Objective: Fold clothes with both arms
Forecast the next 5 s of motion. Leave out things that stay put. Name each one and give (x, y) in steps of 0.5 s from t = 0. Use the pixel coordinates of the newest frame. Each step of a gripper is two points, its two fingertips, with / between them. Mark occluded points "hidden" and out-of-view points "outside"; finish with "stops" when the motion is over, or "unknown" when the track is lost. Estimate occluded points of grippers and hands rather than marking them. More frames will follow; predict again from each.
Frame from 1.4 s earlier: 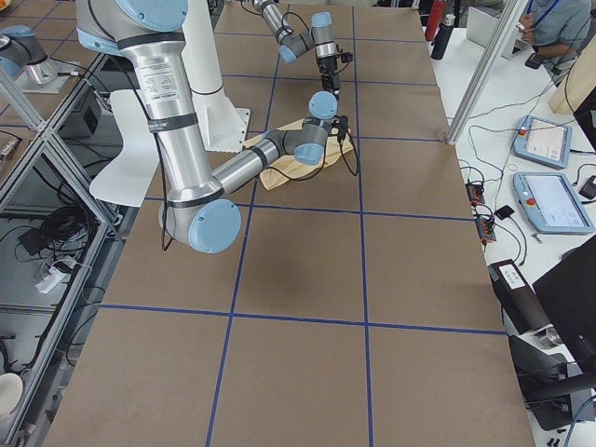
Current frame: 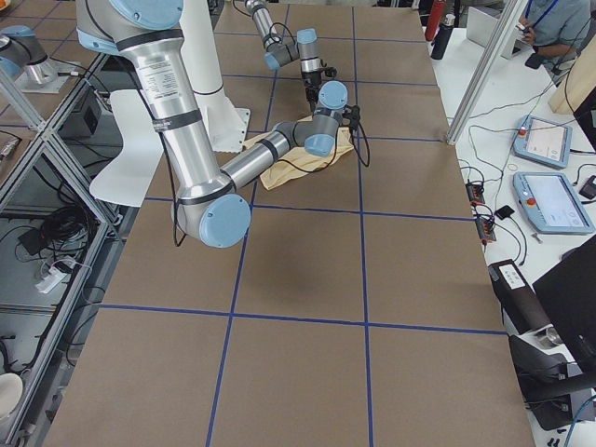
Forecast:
pale yellow shirt: (294, 152) (294, 152) (294, 152) (295, 151) (297, 149) (304, 143) (318, 135) (332, 128) (339, 128) (346, 128) (348, 128)
robot's left gripper: (313, 112)/(320, 114) (313, 114)/(319, 116) (314, 115)/(319, 118) (315, 117)/(319, 119) (320, 115)/(320, 116) (329, 107)/(329, 107) (343, 101)/(343, 101) (367, 105)/(367, 105) (383, 105)/(383, 105) (390, 97)/(394, 98) (384, 81)/(395, 82)
robot's right gripper: (325, 118)/(322, 141) (326, 118)/(322, 141) (326, 118)/(323, 141) (327, 119)/(324, 142) (327, 119)/(324, 142) (327, 120)/(323, 143) (328, 121)/(324, 144) (329, 123)/(326, 146) (331, 126)/(327, 148) stops

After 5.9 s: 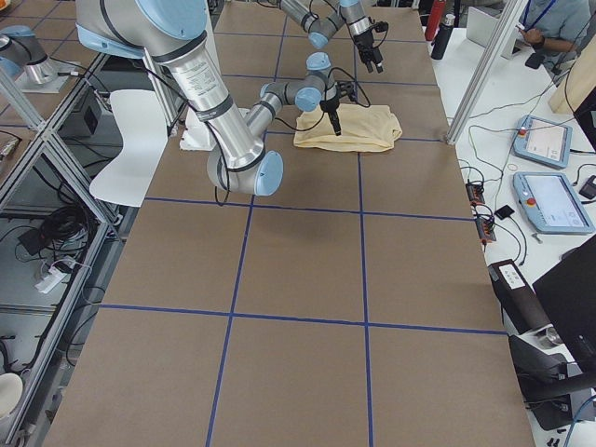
robot's right gripper: (333, 120)/(338, 134) (334, 130)/(339, 142) (335, 137)/(338, 144) (336, 140)/(338, 144) (337, 139)/(338, 143) (338, 138)/(339, 141) (339, 139)/(339, 139) (339, 140)/(339, 140) (337, 148)/(337, 148) (339, 141)/(342, 151) (340, 128)/(343, 144)

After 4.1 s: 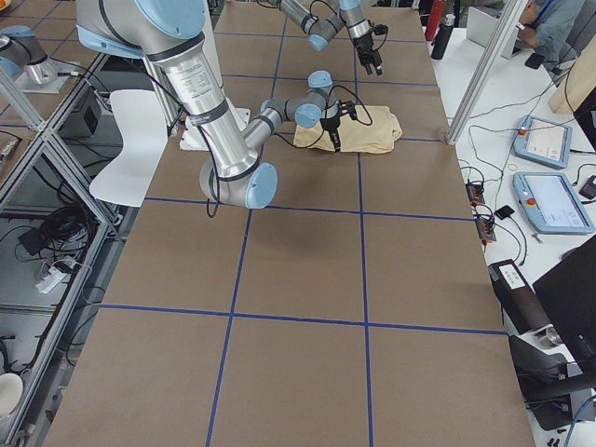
robot's left gripper: (370, 75)/(379, 76) (370, 75)/(379, 76) (359, 78)/(367, 77) (336, 86)/(343, 82) (315, 95)/(323, 93) (310, 100)/(318, 99) (308, 104)/(315, 104) stops
robot's right gripper: (337, 148)/(337, 150) (341, 137)/(345, 150) (337, 124)/(339, 141) (327, 113)/(325, 131) (322, 110)/(319, 129) (321, 109)/(318, 128) (321, 109)/(318, 128) (321, 109)/(318, 128) (319, 109)/(316, 128) (311, 111)/(306, 129) (309, 118)/(303, 135)

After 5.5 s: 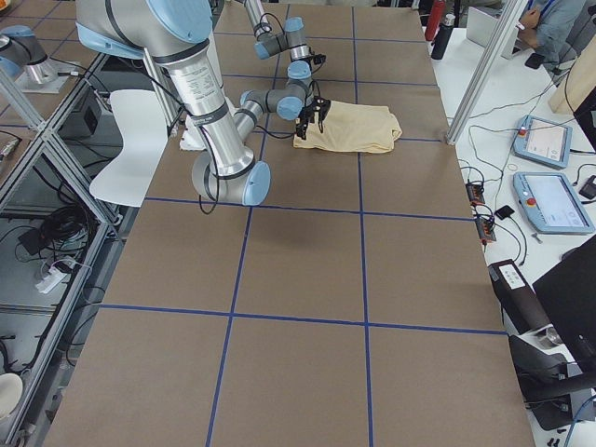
robot's right gripper: (312, 123)/(304, 138) (310, 127)/(302, 141) (306, 129)/(297, 143) (303, 131)/(295, 145) (302, 132)/(295, 145) (302, 134)/(296, 144) (301, 135)/(298, 140) (302, 133)/(297, 140) (303, 131)/(297, 141) (303, 132)/(298, 141) (301, 136)/(300, 137)

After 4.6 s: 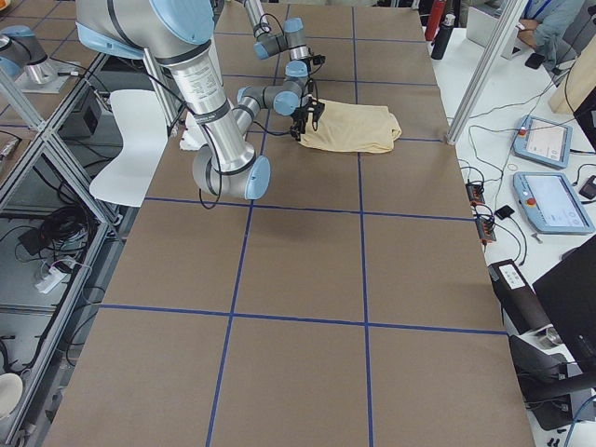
pale yellow shirt: (348, 128) (347, 128) (346, 128) (340, 128) (330, 129) (324, 129) (321, 128) (318, 127) (319, 126) (324, 125) (327, 125)
robot's left gripper: (309, 104)/(309, 104) (308, 104)/(309, 104) (308, 104)/(309, 104) (307, 104)/(308, 104) (290, 108)/(290, 108) (267, 107)/(267, 107) (265, 107)/(265, 107) (268, 104)/(268, 104) (280, 99)/(280, 99) (295, 90)/(296, 90) (309, 86)/(310, 86)
robot's right gripper: (303, 132)/(298, 141) (300, 136)/(300, 137) (300, 135)/(299, 136) (295, 137)/(294, 138) (289, 137)/(288, 138) (275, 135)/(274, 136) (272, 136)/(272, 138) (284, 133)/(283, 134) (295, 122)/(294, 123) (309, 116)/(309, 117) (324, 110)/(324, 112)

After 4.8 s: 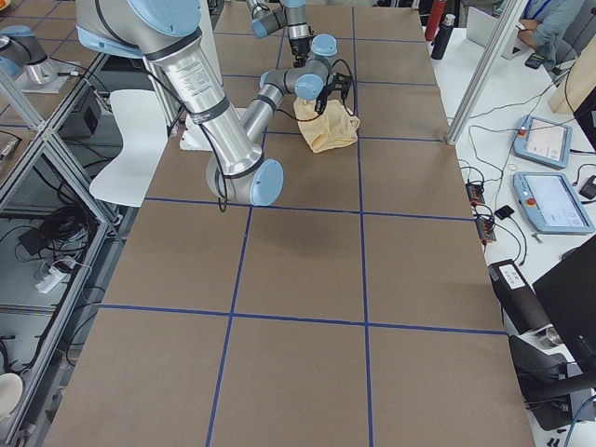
robot's left gripper: (304, 87)/(305, 87) (320, 86)/(320, 87) (329, 87)/(329, 88) (332, 90)/(332, 90) (334, 93)/(334, 93) (335, 92)/(336, 92) (337, 86)/(344, 88) (338, 78)/(349, 81) (341, 64)/(349, 68) (352, 45)/(355, 52) (364, 26)/(364, 36)
robot's right gripper: (320, 112)/(320, 113) (331, 110)/(331, 111) (340, 112)/(340, 113) (346, 116)/(346, 117) (347, 117)/(347, 118) (351, 112)/(348, 122) (354, 105)/(349, 121) (353, 100)/(348, 117) (358, 108)/(354, 124) (372, 143)/(372, 160) (383, 181)/(388, 200)

